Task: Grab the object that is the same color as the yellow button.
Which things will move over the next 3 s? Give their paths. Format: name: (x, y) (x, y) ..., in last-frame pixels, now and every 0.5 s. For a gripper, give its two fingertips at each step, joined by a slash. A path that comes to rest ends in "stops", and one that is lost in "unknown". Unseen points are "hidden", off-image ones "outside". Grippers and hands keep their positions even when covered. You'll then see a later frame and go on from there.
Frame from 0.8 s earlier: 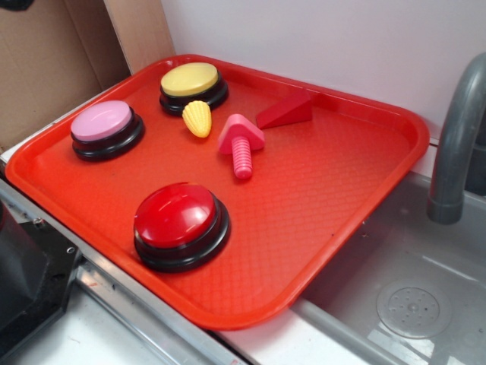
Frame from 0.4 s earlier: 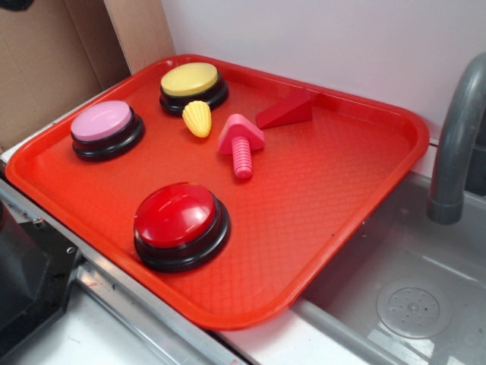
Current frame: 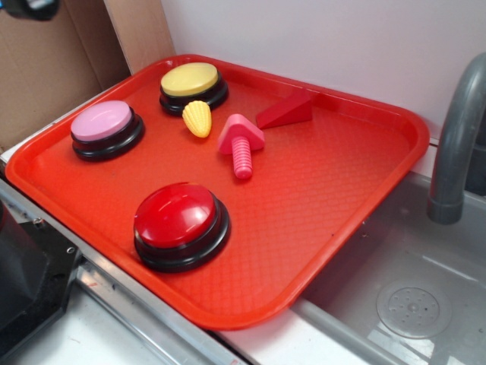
yellow toy seashell: (197, 119) (197, 119) (197, 119) (197, 119) (197, 119) (196, 118) (185, 108)
robot's right gripper: (9, 13)/(53, 17) (80, 40)/(138, 30) (133, 66)/(191, 47) (174, 103)/(227, 85) (182, 122)/(233, 106) (185, 132)/(223, 118) (180, 127)/(218, 119)

